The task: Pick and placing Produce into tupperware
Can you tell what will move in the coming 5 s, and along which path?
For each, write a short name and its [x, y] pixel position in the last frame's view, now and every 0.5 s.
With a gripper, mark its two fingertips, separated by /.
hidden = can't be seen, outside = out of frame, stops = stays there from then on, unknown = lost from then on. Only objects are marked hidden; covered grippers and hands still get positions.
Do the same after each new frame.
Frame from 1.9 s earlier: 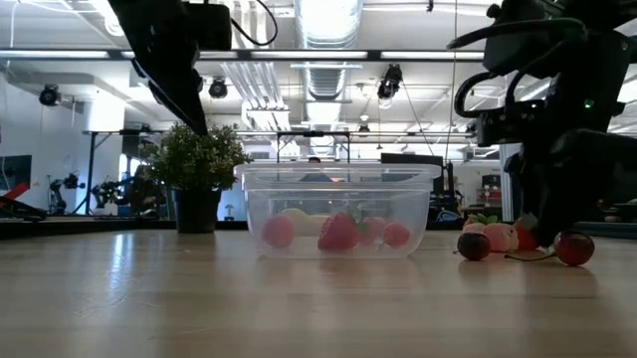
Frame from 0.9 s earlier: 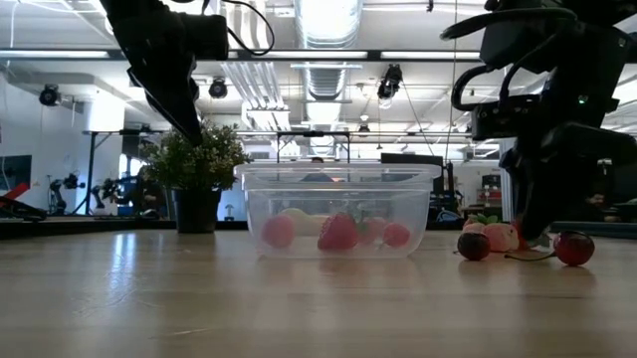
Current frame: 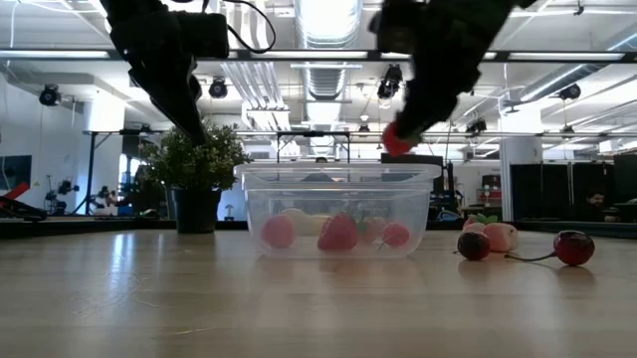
red strawberry: [398, 139] [323, 225] [288, 227] stops
robot's left gripper: [205, 141]/[201, 136] [206, 140]/[201, 137] [216, 136]/[204, 137] [258, 191]/[252, 195] [269, 222]/[264, 229] [262, 219]/[259, 227] [243, 185]/[257, 181] [269, 184]/[259, 192] [269, 208]/[254, 217] [262, 222]/[247, 230] [259, 225]/[248, 232]
robot's right gripper: [397, 137]/[395, 145] [377, 130]/[384, 146] [482, 127]/[487, 140] [495, 102]/[508, 114] [512, 99]/[527, 108] [515, 112]/[530, 118] [518, 127]/[533, 130] [544, 124]/[555, 130] stops

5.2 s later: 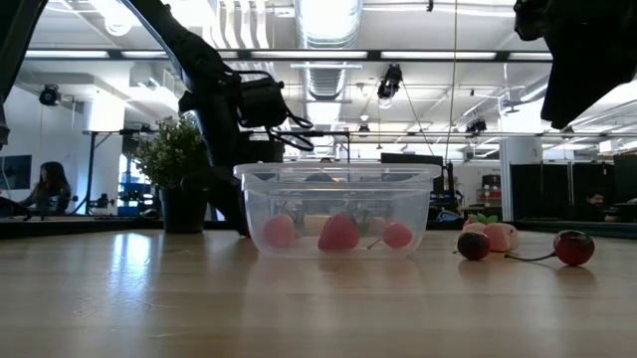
red strawberry: [251, 228] [262, 179] [280, 97] [286, 152] [293, 207] [296, 229] stops
dark red cherry with stem: [573, 249] [573, 249] [573, 249] [573, 249] [573, 249] [573, 249] [573, 249] [573, 249] [564, 228] [524, 187] [404, 152]
robot's left gripper: [257, 227]/[248, 231] [264, 195]/[258, 197] [283, 109]/[275, 101] [297, 160]/[292, 147] [273, 119]/[265, 100] [265, 125]/[258, 114] [267, 126]/[258, 117] [266, 126]/[258, 117] [263, 128]/[254, 120] stops
robot's right gripper: [545, 120]/[555, 128] [545, 120]/[555, 128] [547, 122]/[555, 129] [588, 130]/[587, 143] [602, 162]/[569, 179] [596, 219]/[561, 223] [587, 254]/[564, 249] [580, 260]/[564, 255] [579, 266]/[566, 261] [514, 171]/[511, 172] [387, 141]/[392, 148]

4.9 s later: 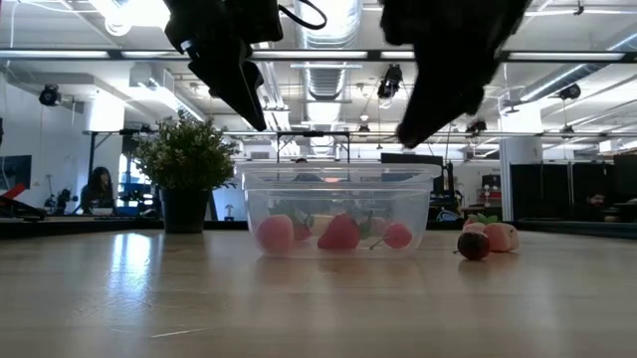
dark red cherry with stem: [411, 132] [376, 230] stops
yellow lemon: hidden hidden hidden hidden hidden hidden hidden hidden hidden [298, 170] [313, 136]
robot's left gripper: [264, 128]/[255, 122] [259, 130]/[250, 125] [287, 119]/[283, 116] [289, 183]/[298, 177] [286, 203]/[302, 198] [284, 221]/[299, 218] [293, 222]/[308, 220] [280, 232]/[293, 232] [286, 228]/[297, 228] [303, 143]/[311, 132] [310, 157]/[314, 141]
robot's right gripper: [401, 141]/[405, 146] [410, 137]/[416, 147] [472, 138]/[486, 146] [465, 126]/[481, 133] [468, 131]/[484, 137] [469, 132]/[487, 139] stops

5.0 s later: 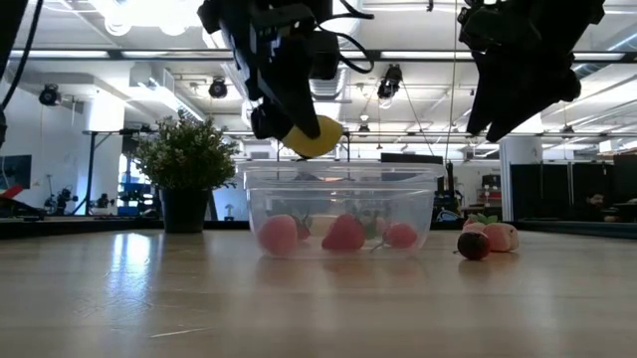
yellow lemon: [313, 136] [351, 206] [356, 220] [367, 220] [377, 221] stops
pink peach with leaves: [500, 238] [500, 238] [500, 238] [500, 238] [500, 238] [500, 237] [481, 212] [417, 164] [372, 183] [375, 233] [374, 233]
robot's left gripper: [310, 157]/[314, 141] [313, 138]/[317, 111] [296, 113]/[303, 93] [285, 123]/[294, 107] [285, 125]/[296, 109] [285, 125]/[296, 109] [285, 125]/[295, 108] [256, 135]/[259, 124] [236, 116]/[239, 103] [245, 108]/[251, 92] [286, 140]/[294, 130]
robot's right gripper: [472, 134]/[489, 140] [477, 138]/[496, 146] [495, 180]/[507, 183] [511, 202]/[532, 211] [494, 229]/[510, 233] [486, 246]/[501, 247] [501, 241]/[508, 241] [397, 144]/[405, 152] [354, 151]/[369, 164] [387, 136]/[404, 147] [422, 104]/[438, 111]

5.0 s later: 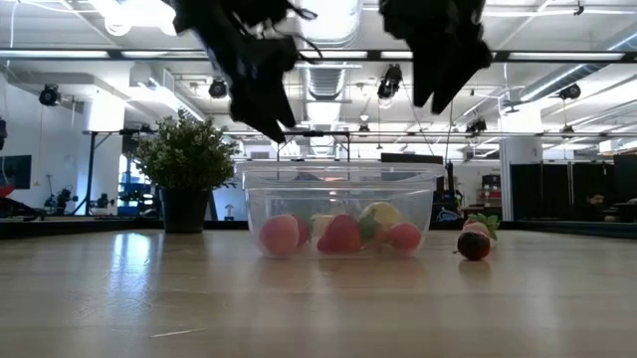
yellow corn cob: [322, 225] [322, 225] [322, 225] [322, 225] [322, 225] [322, 215] [322, 169] [323, 127] [319, 158] [303, 217] [311, 224]
red strawberry: [340, 235] [340, 235] [340, 235] [340, 235] [340, 235] [340, 235] [340, 235] [340, 235] [337, 235] [323, 235] [322, 235]
robot's left gripper: [286, 140]/[294, 130] [310, 185]/[309, 188] [318, 198]/[315, 202] [330, 217]/[329, 224] [324, 226]/[323, 232] [323, 228]/[322, 232] [320, 214]/[319, 216] [328, 123]/[326, 116] [318, 173]/[317, 166] [320, 179]/[322, 164] [320, 95]/[322, 75]
robot's right gripper: [422, 104]/[438, 111] [486, 77]/[508, 85] [521, 105]/[544, 110] [523, 116]/[546, 122] [520, 114]/[543, 120] [519, 113]/[542, 120] [519, 113]/[542, 120] [514, 115]/[537, 122] [512, 114]/[536, 122] [512, 114]/[535, 122] [481, 125]/[505, 134]

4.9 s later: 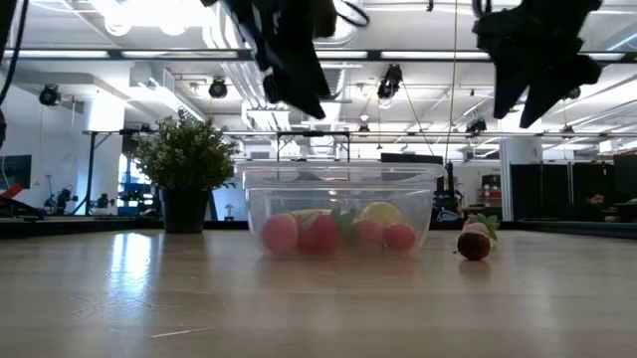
red strawberry: hidden hidden hidden hidden hidden hidden hidden hidden [375, 144] [376, 191] [376, 219]
robot's left gripper: [322, 115]/[325, 97] [301, 65]/[305, 44] [273, 93]/[277, 80] [264, 108]/[268, 99] [265, 108]/[268, 99] [266, 108]/[269, 99] [266, 108]/[270, 99] [265, 111]/[267, 103] [252, 117]/[252, 110] [257, 121]/[254, 114] [327, 139]/[332, 130]
robot's right gripper: [496, 121]/[520, 129] [422, 172]/[448, 181] [368, 193]/[395, 197] [369, 219]/[396, 221] [363, 224]/[388, 227] [369, 229]/[387, 231] [372, 234]/[386, 235] [356, 176]/[369, 182] [365, 135]/[377, 151] [343, 103]/[366, 125] [445, 83]/[465, 94]

